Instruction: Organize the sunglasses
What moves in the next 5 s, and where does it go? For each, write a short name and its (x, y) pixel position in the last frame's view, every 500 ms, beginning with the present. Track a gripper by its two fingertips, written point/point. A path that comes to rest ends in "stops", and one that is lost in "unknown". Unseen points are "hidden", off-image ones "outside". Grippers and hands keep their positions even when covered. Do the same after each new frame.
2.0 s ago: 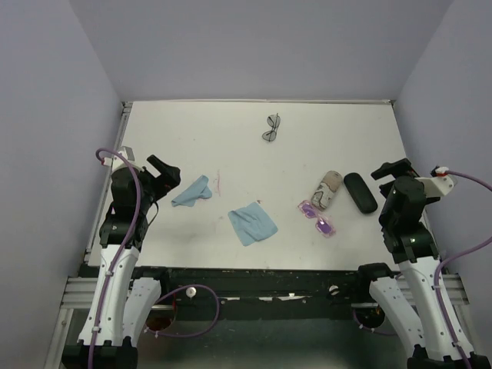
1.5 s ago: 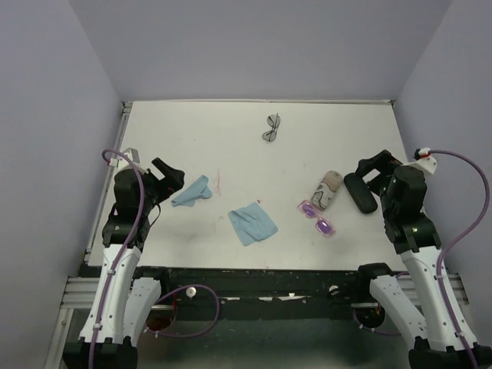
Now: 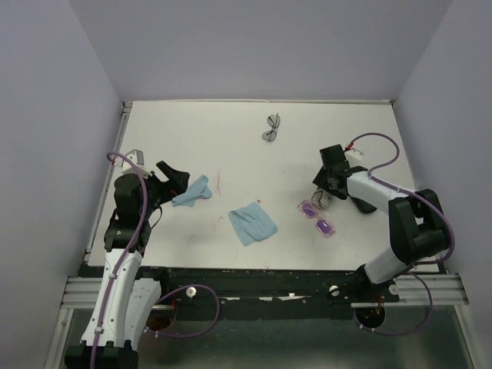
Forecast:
patterned glasses case: (327, 190) (310, 176) (288, 179) (268, 189) (266, 188) (265, 189) (265, 191) (260, 182) (258, 178) (258, 178) (245, 184)
robot's left gripper: (167, 182)/(187, 173) (170, 182)/(190, 174) (227, 179)/(236, 188) (259, 173)/(264, 184) (264, 173)/(268, 183) (265, 174)/(267, 182) (267, 177)/(268, 184) (257, 168)/(267, 170) (242, 170)/(258, 169) (236, 174)/(258, 174) (208, 182)/(230, 172)
robot's right gripper: (321, 183)/(337, 192) (315, 176)/(329, 182) (280, 179)/(285, 174) (270, 191)/(270, 184) (267, 187)/(266, 182) (268, 187)/(266, 181) (265, 190)/(265, 185) (264, 176)/(269, 173) (258, 176)/(269, 175) (260, 177)/(269, 165) (252, 192)/(258, 174)

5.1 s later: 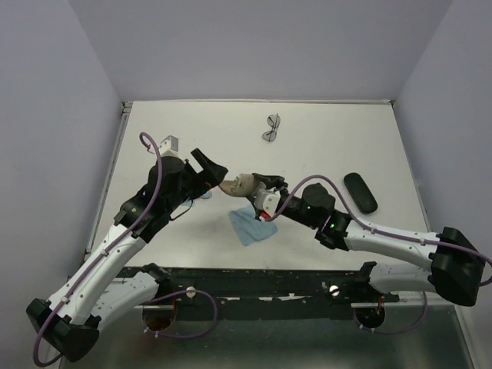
patterned glasses case: (242, 185) (242, 183) (240, 180) (234, 165) (230, 162) (235, 165) (244, 156) (275, 181) (275, 169) (274, 161) (276, 158)
robot's left gripper: (206, 182)/(227, 170) (222, 184)/(224, 182) (223, 179)/(223, 179) (212, 167)/(212, 167) (210, 164)/(210, 164) (206, 166)/(222, 165) (215, 182)/(234, 186) (201, 217)/(220, 213) (197, 226)/(216, 218) stops
robot's right gripper: (246, 193)/(252, 175) (239, 190)/(245, 175) (238, 201)/(253, 175) (248, 171)/(269, 170) (234, 159)/(254, 169) (241, 159)/(246, 162) (250, 144)/(253, 145) (274, 167)/(274, 165) (274, 161)/(275, 159) (271, 158)/(272, 149) (269, 152)/(271, 143)

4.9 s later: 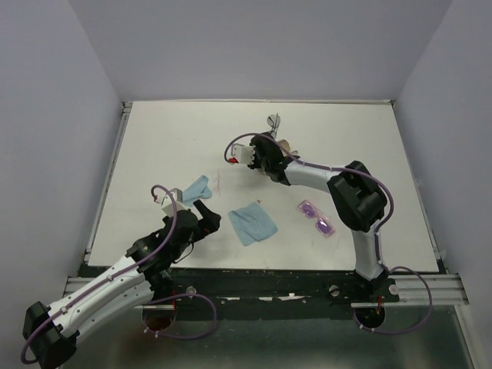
square light blue cloth: (252, 224) (252, 224) (252, 224) (252, 224) (252, 224) (261, 225) stops
robot's left gripper: (198, 226)/(218, 216) (200, 223)/(221, 214) (215, 235)/(238, 230) (219, 228)/(242, 224) (224, 230)/(247, 227) (235, 238)/(255, 241) (256, 244)/(263, 247) (250, 244)/(257, 247) (250, 248)/(254, 250) stops
robot's right gripper: (269, 155)/(270, 146) (270, 126)/(295, 111) (278, 186)/(301, 188) (260, 225)/(280, 224) (252, 225)/(271, 225) (267, 226)/(289, 229) (279, 222)/(302, 227) (280, 225)/(303, 230) (280, 226)/(303, 230) (280, 233)/(297, 235) (278, 232)/(284, 233)

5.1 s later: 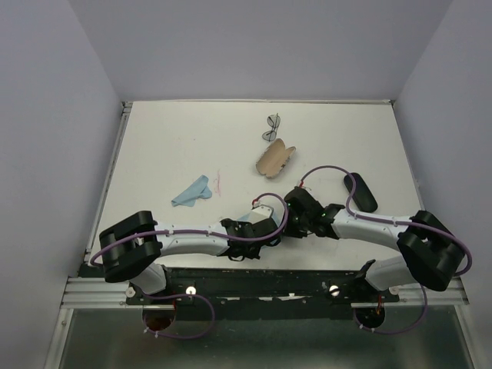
square light blue cloth: (262, 226) (262, 226) (264, 226) (268, 234) (272, 243) (270, 232) (268, 220) stops
robot's left gripper: (253, 250)/(253, 250) (252, 249)/(252, 249) (252, 247)/(252, 247) (260, 251)/(260, 251) (262, 256)/(262, 256) (249, 228)/(249, 228) (245, 216)/(245, 216) (252, 224)/(252, 224) (254, 228)/(254, 228) (254, 233)/(254, 233) (254, 234)/(257, 234)
robot's right gripper: (278, 232)/(284, 233) (281, 234)/(286, 235) (285, 235)/(285, 235) (283, 233)/(283, 233) (290, 234)/(290, 234) (286, 215)/(286, 215) (279, 199)/(279, 199) (281, 206)/(281, 206) (284, 210)/(284, 210) (285, 212)/(285, 212) (285, 214)/(285, 214)

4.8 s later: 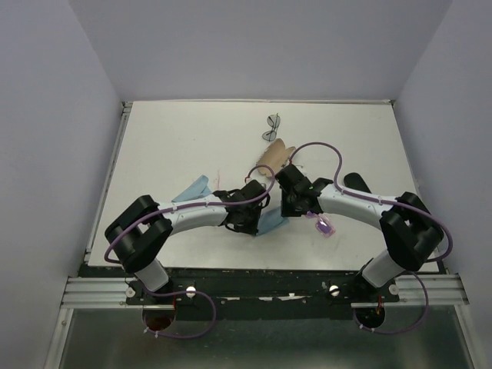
patterned glasses case: (275, 158) (275, 158) (275, 158) (275, 158) (275, 158) (275, 158) (275, 158) (274, 160) (267, 164) (259, 176) (250, 182)
robot's left gripper: (255, 234)/(255, 234) (254, 233)/(260, 234) (256, 222)/(260, 222) (254, 223)/(255, 223) (246, 222)/(249, 221) (215, 208)/(240, 203) (192, 215)/(216, 208) (193, 215)/(217, 208) (193, 214)/(218, 208) (194, 215)/(219, 209) (197, 216)/(222, 211)
robot's right gripper: (285, 213)/(285, 213) (285, 215)/(287, 215) (284, 212)/(288, 212) (281, 216)/(284, 216) (282, 217)/(286, 217) (278, 184)/(301, 190) (282, 158)/(297, 166) (283, 162)/(288, 163) (275, 163)/(276, 163) (265, 171)/(266, 170) (253, 176)/(253, 174)

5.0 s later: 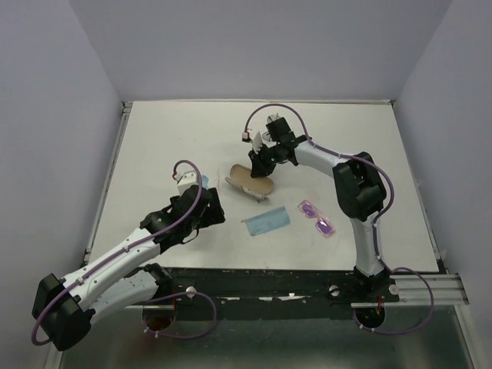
square light blue cloth: (268, 221) (268, 221) (268, 221) (268, 221) (268, 221) (268, 221) (267, 221) (266, 221) (261, 209) (256, 186) (252, 173)
robot's left gripper: (197, 216)/(222, 211) (202, 220)/(226, 214) (224, 228)/(242, 223) (244, 230)/(254, 226) (252, 226)/(253, 226) (250, 225)/(250, 225) (250, 225)/(250, 225) (249, 224)/(249, 224) (249, 211)/(249, 211) (247, 173)/(247, 173) (238, 170)/(238, 170)
robot's right gripper: (252, 176)/(253, 174) (245, 177)/(251, 167) (278, 159)/(296, 157) (282, 195)/(296, 195) (282, 205)/(293, 206) (278, 214)/(288, 214) (278, 216)/(283, 215) (279, 216)/(279, 216) (272, 202)/(272, 202) (261, 173)/(261, 173) (258, 170)/(258, 170)

